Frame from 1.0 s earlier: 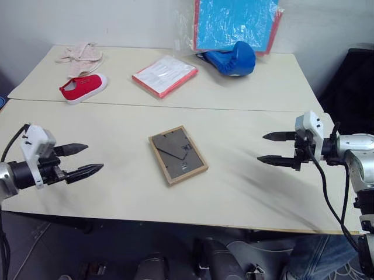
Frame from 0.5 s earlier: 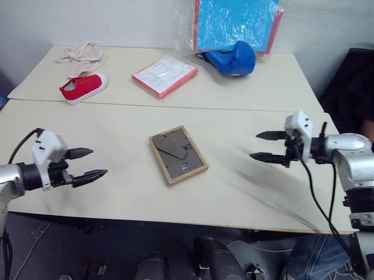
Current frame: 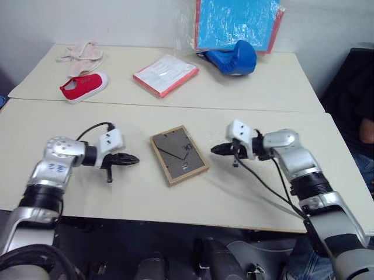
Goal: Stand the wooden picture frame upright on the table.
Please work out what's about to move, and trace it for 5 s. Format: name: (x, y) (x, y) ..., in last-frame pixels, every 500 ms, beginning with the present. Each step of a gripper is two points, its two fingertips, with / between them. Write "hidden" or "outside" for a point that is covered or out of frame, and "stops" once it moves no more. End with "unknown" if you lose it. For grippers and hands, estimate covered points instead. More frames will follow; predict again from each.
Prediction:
wooden picture frame: (178, 155) (176, 156) (176, 156) (177, 155) (174, 150) (168, 142) (179, 139) (173, 135) (179, 135) (181, 134) (184, 130)
left gripper: (139, 159)/(140, 161) (155, 140)/(155, 142) (155, 154)/(156, 154) (169, 166)/(172, 165) (178, 167)/(181, 165) (172, 166)/(174, 164) (180, 168)/(182, 166) (176, 163)/(178, 162) (180, 165)/(182, 163) (170, 157)/(173, 158) (123, 129)/(132, 143)
right gripper: (211, 149)/(210, 151) (200, 168)/(200, 170) (203, 164)/(204, 166) (200, 163)/(201, 165) (197, 159)/(197, 164) (199, 142)/(198, 153) (181, 117)/(171, 142) (213, 125)/(209, 151) (206, 115)/(208, 133) (189, 118)/(192, 122) (191, 122)/(193, 125)

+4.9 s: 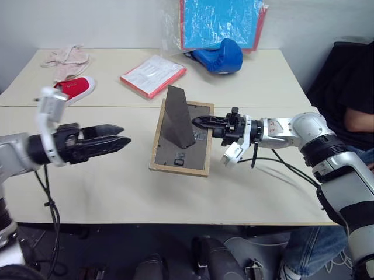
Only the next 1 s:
wooden picture frame: (183, 136) (187, 104) (188, 125)
left gripper: (124, 129)/(131, 140) (118, 132)/(134, 153) (119, 131)/(135, 151)
right gripper: (191, 121)/(194, 124) (192, 123)/(187, 128) (191, 136)/(184, 148)

